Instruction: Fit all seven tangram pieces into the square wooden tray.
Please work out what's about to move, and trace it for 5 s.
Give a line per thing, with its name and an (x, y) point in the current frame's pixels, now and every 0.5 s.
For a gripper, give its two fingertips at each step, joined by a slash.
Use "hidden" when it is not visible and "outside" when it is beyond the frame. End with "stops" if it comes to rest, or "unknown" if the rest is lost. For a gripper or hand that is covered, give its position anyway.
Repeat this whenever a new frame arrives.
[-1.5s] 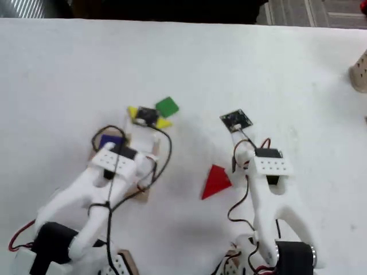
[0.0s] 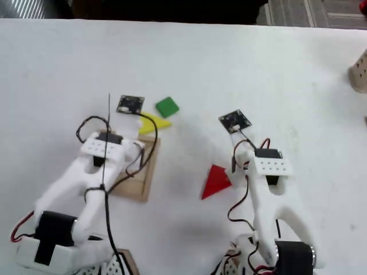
left gripper: (115, 163)/(119, 164) (111, 167)/(116, 169) (108, 172)/(113, 173) (106, 172)/(110, 173) (105, 166)/(110, 167) (113, 162)/(117, 163) (114, 159)/(119, 160) (114, 155)/(118, 156) (111, 155)/(116, 156) (114, 161)/(118, 162) (114, 164)/(118, 165)

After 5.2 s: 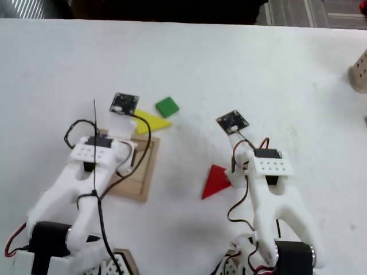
green square piece: (167, 107) (167, 107) (167, 107) (167, 107) (167, 107) (167, 107) (167, 108) (166, 108) (172, 110) (175, 111) (175, 111)
left gripper: (111, 164)/(116, 165) (105, 159)/(110, 160) (102, 149)/(106, 150) (113, 123)/(119, 123) (140, 115)/(155, 111) (149, 114)/(168, 107) (154, 115)/(175, 105) (157, 111)/(167, 107) (163, 111)/(173, 110) (167, 113)/(178, 113) (165, 114)/(181, 113)

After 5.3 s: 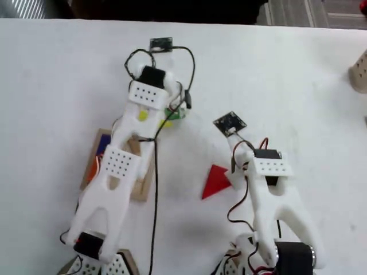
green square piece: (175, 111) (175, 111) (175, 111) (175, 111) (175, 111) (174, 111) (172, 111) (170, 112) (169, 115) stops
left gripper: (161, 112)/(183, 112) (163, 116)/(185, 116) (163, 116)/(188, 115) (161, 114)/(195, 106) (162, 116)/(192, 110) (161, 114)/(185, 108) (161, 114)/(184, 108) (161, 114)/(179, 110) (160, 113)/(177, 110) (160, 114)/(177, 112) (159, 115)/(177, 113)

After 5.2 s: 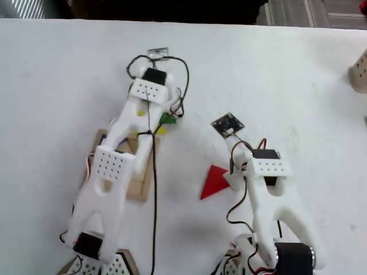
green square piece: (167, 115) (164, 115) (156, 120) (140, 133) (124, 146) (121, 157) (124, 157) (124, 157) (124, 157) (125, 155) (125, 151)
left gripper: (159, 116)/(177, 114) (156, 115)/(175, 115) (148, 120)/(167, 121) (131, 133)/(151, 134) (115, 146)/(135, 147) (109, 158)/(131, 156) (104, 160)/(126, 154) (100, 164)/(108, 162) (112, 166)/(117, 167) (125, 164)/(130, 165) (126, 156)/(131, 157)

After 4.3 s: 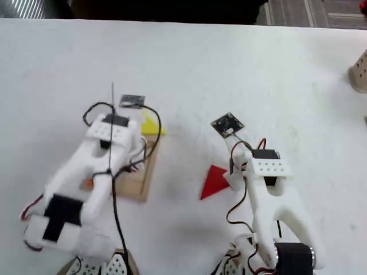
green square piece: (124, 157) (125, 152) (125, 148) (125, 145) (124, 145) (126, 149) (125, 151) (125, 152) (127, 155) (127, 156) hidden
left gripper: (124, 167)/(130, 168) (125, 159)/(130, 160) (126, 152)/(131, 153) (120, 140)/(125, 140) (117, 135)/(122, 136) (124, 138)/(129, 139) (128, 146)/(133, 147) (117, 141)/(122, 141) (119, 149)/(124, 150) (127, 161)/(132, 162) (127, 162)/(132, 163)

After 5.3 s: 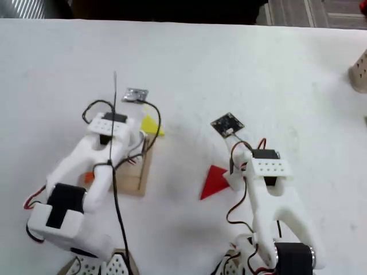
green square piece: hidden hidden hidden hidden hidden (114, 138) (119, 138) (125, 138) (137, 137) (147, 136) (149, 136)
large yellow triangle: (144, 123) (143, 120) (143, 119) (143, 115) (143, 115) (143, 115) (143, 114) (143, 114) (144, 113) stops
square wooden tray: (118, 160) (116, 158) (115, 157) (111, 152) (111, 152) (111, 152) (116, 152) (123, 152) (136, 152) (148, 151) (150, 151)
purple triangle: hidden hidden hidden hidden hidden (96, 133) (101, 133) (107, 133) (120, 134) (130, 135) (130, 135)
orange parallelogram: (96, 164) (94, 162) hidden hidden hidden (89, 157) (94, 157) (101, 156) (116, 157) (129, 159) (131, 159)
small blue triangle: hidden hidden hidden hidden hidden (102, 150) (107, 150) (114, 150) (128, 150) (140, 151) (142, 151)
small tan triangle: hidden (135, 138) (133, 137) (128, 132) (128, 132) (128, 132) (133, 132) (140, 132) (150, 130) (159, 128) (161, 127)
left gripper: (124, 160)/(129, 162) (117, 158)/(122, 159) (106, 163)/(111, 164) (101, 156)/(106, 157) (87, 157)/(93, 157) (74, 157)/(80, 156) (77, 156)/(83, 155) (84, 154)/(90, 153) (97, 155)/(103, 155) (102, 156)/(107, 156) (88, 151)/(93, 152)

